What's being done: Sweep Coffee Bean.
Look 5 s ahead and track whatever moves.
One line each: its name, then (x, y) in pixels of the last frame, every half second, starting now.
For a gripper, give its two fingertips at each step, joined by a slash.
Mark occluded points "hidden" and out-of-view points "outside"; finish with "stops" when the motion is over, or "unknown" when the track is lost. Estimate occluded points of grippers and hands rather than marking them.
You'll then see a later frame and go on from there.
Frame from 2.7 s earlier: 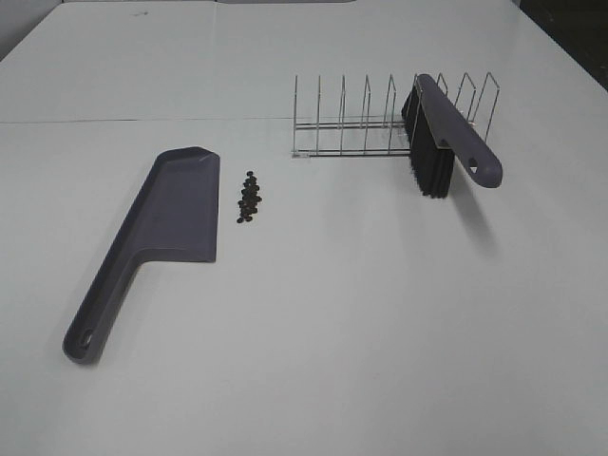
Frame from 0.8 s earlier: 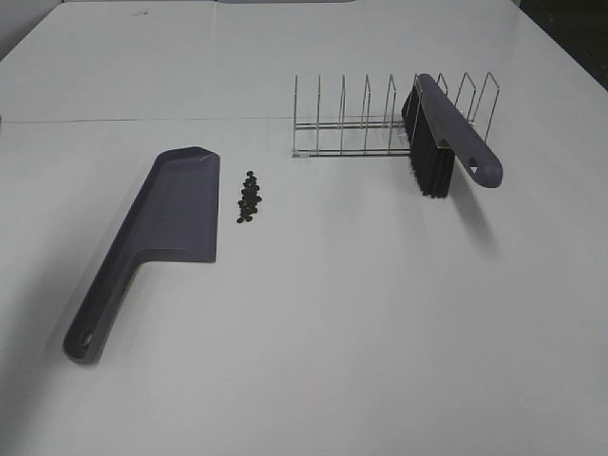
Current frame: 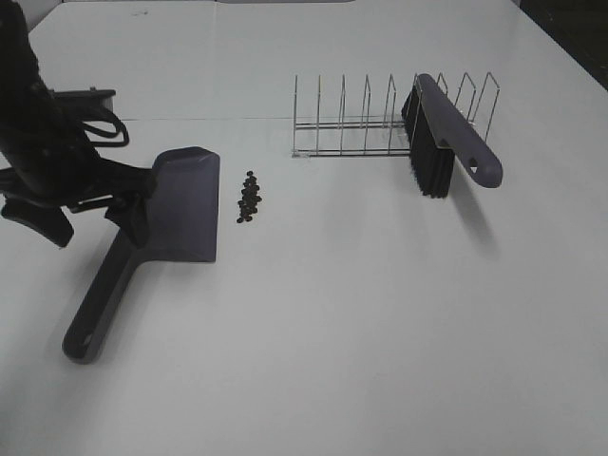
grey-purple dustpan: (157, 236) (157, 236) (162, 238) (155, 233) (147, 196) stops
left gripper: (65, 246)/(142, 247) (84, 291)/(154, 294) (100, 289)/(131, 294) (92, 285)/(126, 290) (82, 249)/(119, 253) stops
right gripper: outside outside outside outside outside outside outside outside (426, 107)/(475, 98) (418, 121)/(462, 113) (418, 133)/(453, 125)

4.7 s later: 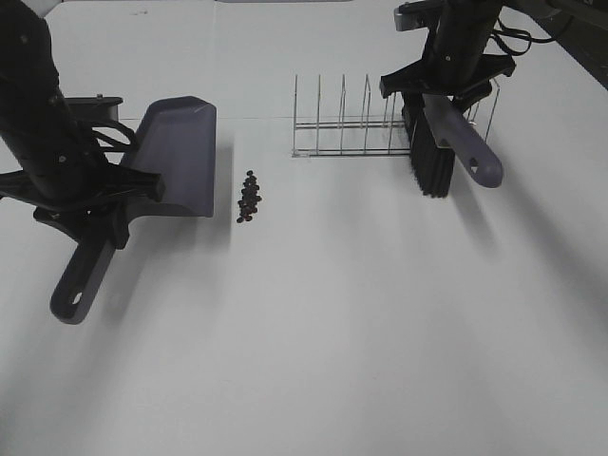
grey-purple dustpan: (150, 193) (150, 193) (150, 193) (150, 193) (141, 208) (143, 237) (153, 251) (158, 253) stops
hand brush with black bristles: (445, 138) (450, 137) (462, 112) (475, 86) (450, 59) (420, 105) (397, 174) (354, 212) (289, 224) (239, 207) (282, 110)
dark coffee beans: (249, 198) (249, 198) (249, 198) (249, 198) (249, 198) (249, 198) (249, 198) (249, 198) (249, 198) hidden (160, 220)
left gripper: (85, 245)/(122, 249) (85, 245)/(122, 249) (85, 245)/(122, 249) (85, 245)/(122, 249) (74, 259)/(111, 263) (79, 288)/(115, 292) (91, 304)/(125, 308) (96, 306)/(130, 311) stops
right gripper: (412, 131)/(452, 123) (423, 134)/(454, 127) (434, 109)/(466, 101) (445, 81)/(478, 74) (412, 57)/(451, 48) (380, 101)/(419, 93) (362, 168)/(396, 159) (318, 206)/(348, 195) (250, 218)/(279, 207) (195, 199)/(228, 189) (228, 104)/(264, 92)

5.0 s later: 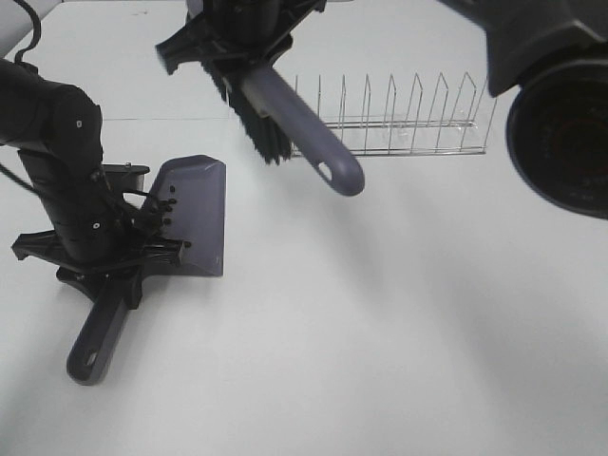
grey-purple dustpan: (161, 251) (161, 251) (161, 251) (161, 251) (161, 251) (161, 251) (161, 251) (161, 251) (161, 251) (170, 237) (186, 238)
hand brush with black bristles: (282, 110) (362, 131) (441, 152) (488, 163) (471, 157) (459, 149) (454, 141) (448, 140) stops
dark coffee beans: (160, 220) (160, 220) (160, 220) (160, 220) (160, 220) (160, 220) (160, 220) (160, 220) (160, 220) (166, 207) (183, 212)
left gripper: (101, 304)/(134, 309) (101, 304)/(134, 309) (101, 304)/(134, 309) (101, 304)/(134, 309) (101, 304)/(134, 309) (101, 304)/(134, 309) (101, 304)/(134, 309) (101, 304)/(134, 309) (101, 304)/(134, 309) (110, 289)/(144, 293) (112, 268)/(159, 272)
right gripper: (228, 104)/(264, 92) (314, 125)/(350, 115) (400, 146)/(437, 137) (453, 157)/(489, 150) (440, 150)/(472, 143) (433, 141)/(464, 135) (432, 130)/(463, 126) (423, 121)/(464, 119) (422, 93)/(473, 92) (387, 66)/(444, 69) (382, 82)/(440, 80)

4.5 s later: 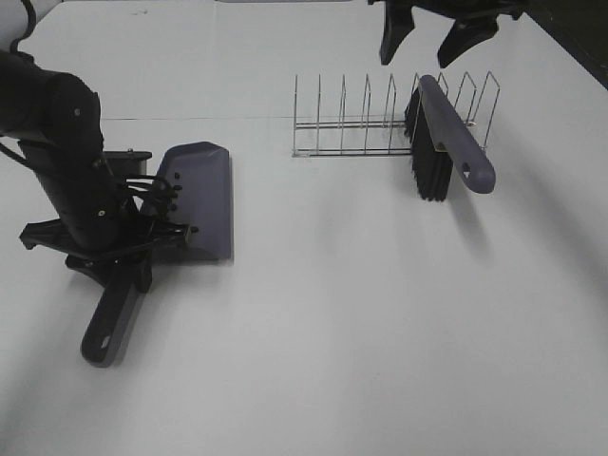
grey-purple dustpan: (171, 236) (187, 238) (204, 240) (219, 242) stops
dark coffee beans: (166, 206) (184, 212) (202, 218) (219, 224) stops
left gripper: (110, 288)/(144, 292) (112, 267)/(160, 270) (114, 246)/(175, 249) (116, 227)/(189, 229) outside outside outside outside outside outside outside
right gripper: (385, 65)/(442, 67) (382, 83)/(440, 81) (378, 101)/(439, 95) (381, 122)/(443, 111) (461, 179)/(534, 162) (504, 209)/(583, 189) outside outside outside outside outside

